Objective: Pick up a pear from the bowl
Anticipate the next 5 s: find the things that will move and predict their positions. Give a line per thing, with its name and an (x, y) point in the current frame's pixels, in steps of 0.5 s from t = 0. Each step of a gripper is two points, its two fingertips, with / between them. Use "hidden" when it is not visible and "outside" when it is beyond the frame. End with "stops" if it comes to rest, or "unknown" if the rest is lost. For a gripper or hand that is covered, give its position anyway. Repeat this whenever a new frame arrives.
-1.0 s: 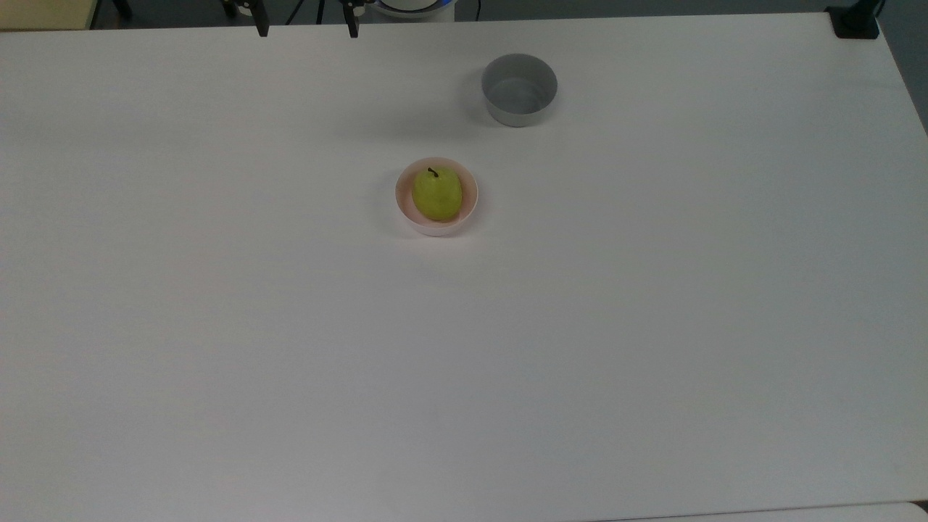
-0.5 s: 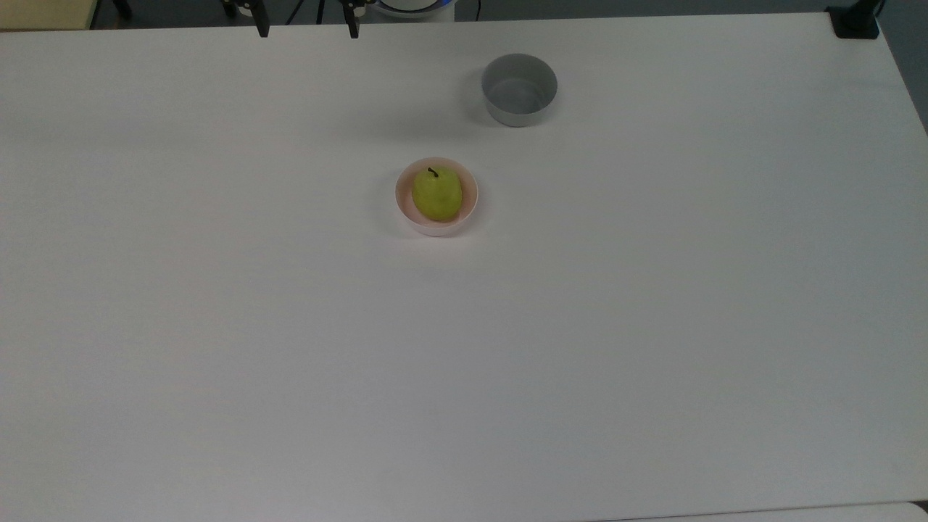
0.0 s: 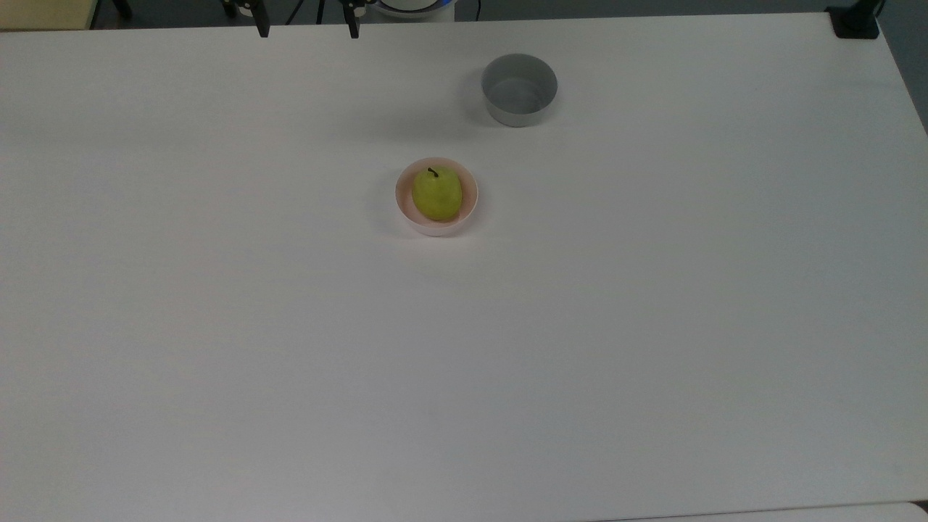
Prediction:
green pear: (438, 194) (438, 194) (438, 194) (438, 194) (438, 194) (438, 194) (438, 194) (434, 193) (405, 161) (336, 119) (254, 117)
black two-finger gripper: (264, 35)/(354, 36) (265, 35)/(355, 34) (283, 45)/(374, 31) (339, 86)/(420, 70) (394, 148)/(467, 139) (404, 180)/(469, 171) (415, 195)/(460, 189) (412, 194)/(456, 189) (379, 161)/(430, 156) (305, 119)/(363, 115) (220, 119)/(280, 113)

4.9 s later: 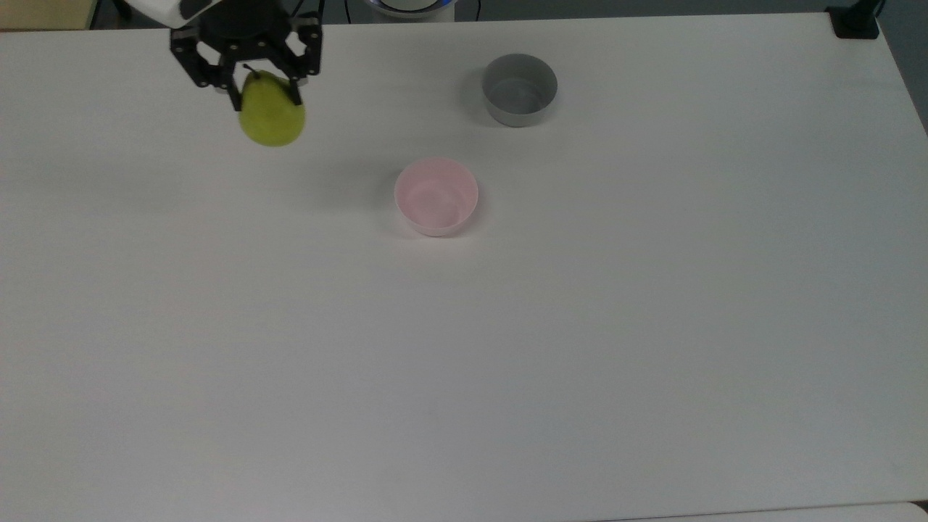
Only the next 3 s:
green pear: (271, 109) (211, 138) (197, 207) (212, 226) stops
black two-finger gripper: (238, 110)/(299, 104) (178, 140)/(234, 134) (166, 207)/(217, 204) (181, 224)/(229, 221) (162, 195)/(231, 193) (172, 94)/(258, 89) (230, 18)/(322, 11)

